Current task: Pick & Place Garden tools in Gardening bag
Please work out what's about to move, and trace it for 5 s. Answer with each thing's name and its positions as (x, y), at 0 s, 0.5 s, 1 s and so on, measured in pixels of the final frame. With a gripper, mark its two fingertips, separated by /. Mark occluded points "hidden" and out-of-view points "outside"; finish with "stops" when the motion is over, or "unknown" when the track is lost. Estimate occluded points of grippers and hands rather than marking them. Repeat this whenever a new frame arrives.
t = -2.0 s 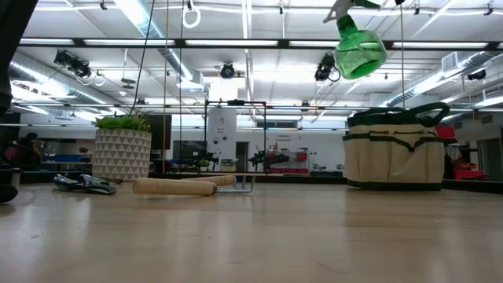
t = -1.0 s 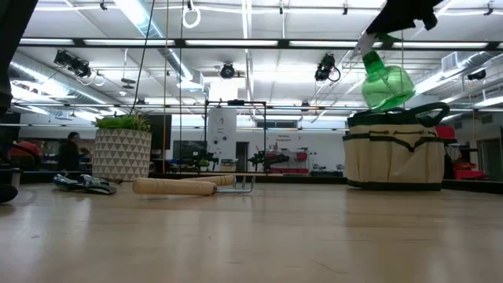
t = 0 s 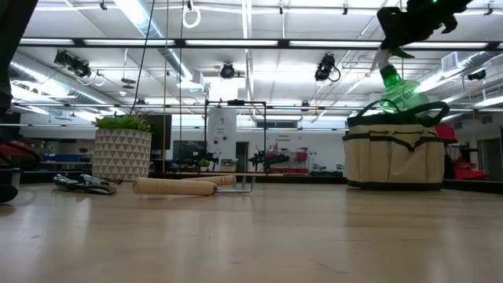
green spray bottle: (402, 91) (398, 82) (395, 85) (394, 96) (393, 103) (392, 104) (390, 132) (390, 139) stops
robot's right gripper: (382, 46)/(385, 46) (383, 35)/(386, 35) (386, 43)/(389, 43) (385, 56)/(388, 56) (381, 62)/(384, 62) (381, 62)/(385, 62) (378, 62)/(388, 62) (374, 57)/(391, 58) (383, 31)/(397, 34) (383, 9)/(397, 13) outside

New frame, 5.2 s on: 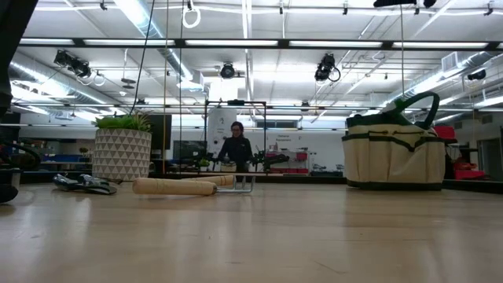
green spray bottle: (390, 139) (390, 139) (390, 139) (390, 139) (390, 139) (391, 139) (394, 133) (391, 122) (397, 119) (401, 116) (401, 112)
robot's right gripper: outside/(374, 6) (359, 24)/(367, 32) (371, 72)/(380, 76) (380, 101)/(388, 103) (386, 111)/(392, 113) (389, 114)/(391, 115) (393, 107)/(394, 107) (392, 81)/(392, 81) (402, 81)/(400, 81) stops

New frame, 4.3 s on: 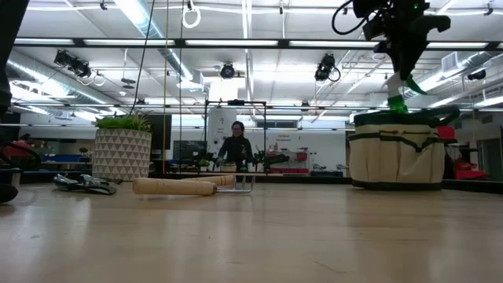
green spray bottle: (401, 118) (401, 114) (401, 109) (408, 119) (414, 129) (416, 136) stops
beige gardening bag with green trim: (398, 149) (398, 149) (398, 149) (402, 149) (407, 149) (410, 149) stops
robot's right gripper: (404, 80)/(401, 80) (398, 79)/(396, 80) (405, 72)/(403, 72) (416, 83)/(414, 83) (430, 92)/(426, 92) (433, 94)/(429, 94) (429, 94)/(423, 93) (420, 91)/(419, 92) (407, 91)/(406, 91) (390, 95)/(390, 95) (387, 99)/(387, 99)

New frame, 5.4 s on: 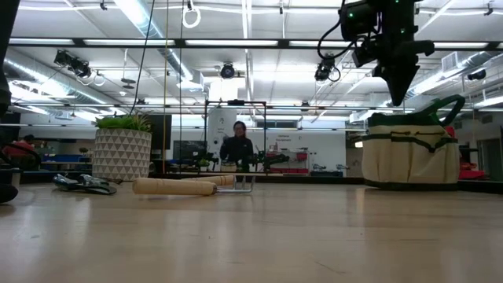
robot's right gripper: (397, 105)/(397, 105) (392, 106)/(392, 106) (393, 106)/(393, 106) (395, 106)/(395, 106) (395, 106)/(395, 106) (394, 106)/(394, 106) (397, 106)/(396, 106) (401, 105)/(397, 106) (415, 104)/(407, 105) (417, 104)/(408, 105) (427, 112)/(416, 111)

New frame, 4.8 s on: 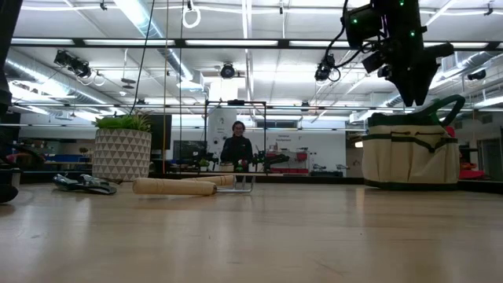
green spray bottle: (417, 138) (417, 138) (417, 137) (417, 135) (418, 133) (419, 132) (414, 136) (409, 143) (406, 147) stops
beige gardening bag with green trim: (411, 149) (411, 149) (412, 150) (412, 150) (413, 150) (411, 150) (405, 151) (401, 152) stops
robot's right gripper: (420, 106)/(411, 107) (429, 116)/(417, 115) (425, 116)/(418, 115) (429, 115)/(425, 114) (429, 100)/(426, 100) (435, 99)/(433, 99) (425, 104)/(423, 104) (429, 106)/(428, 106) (426, 107)/(424, 106) (419, 99)/(418, 98) (390, 79)/(391, 82)

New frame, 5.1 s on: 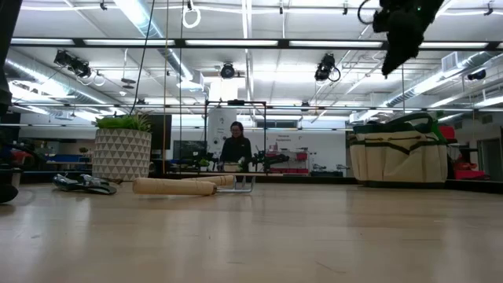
robot's right gripper: (383, 71)/(384, 74) (357, 42)/(358, 43) (332, 17)/(332, 17) (316, 9)/(316, 9) (318, 14)/(318, 14) (337, 26)/(337, 26) (359, 44)/(359, 44) (372, 67)/(372, 67) (383, 80)/(383, 80) (388, 61)/(388, 61) (397, 48)/(397, 48)

